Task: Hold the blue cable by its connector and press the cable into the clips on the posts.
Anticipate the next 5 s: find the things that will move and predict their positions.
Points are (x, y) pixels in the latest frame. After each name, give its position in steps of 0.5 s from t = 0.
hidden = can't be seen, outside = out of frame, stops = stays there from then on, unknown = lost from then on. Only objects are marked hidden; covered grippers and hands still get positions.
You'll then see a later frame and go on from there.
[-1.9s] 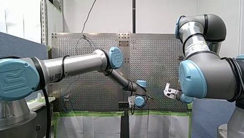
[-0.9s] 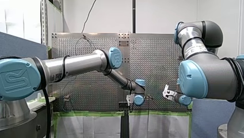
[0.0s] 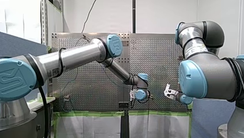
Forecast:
robot's left gripper: (148, 94) (143, 98) (151, 99) (152, 100) (152, 100) (152, 100) (150, 103) (153, 97) (150, 88) (144, 83) (140, 79)

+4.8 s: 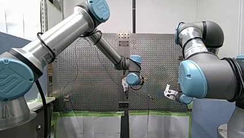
robot's left gripper: (141, 80) (138, 76) (134, 72) (130, 68) (125, 66) (119, 64) (115, 62) (110, 72) (106, 78) (105, 80) (105, 80)
robot's right gripper: (170, 95) (170, 95) (170, 95) (170, 95) (170, 95) (170, 94) (169, 90) (168, 83) (167, 73) (166, 67) (166, 67)

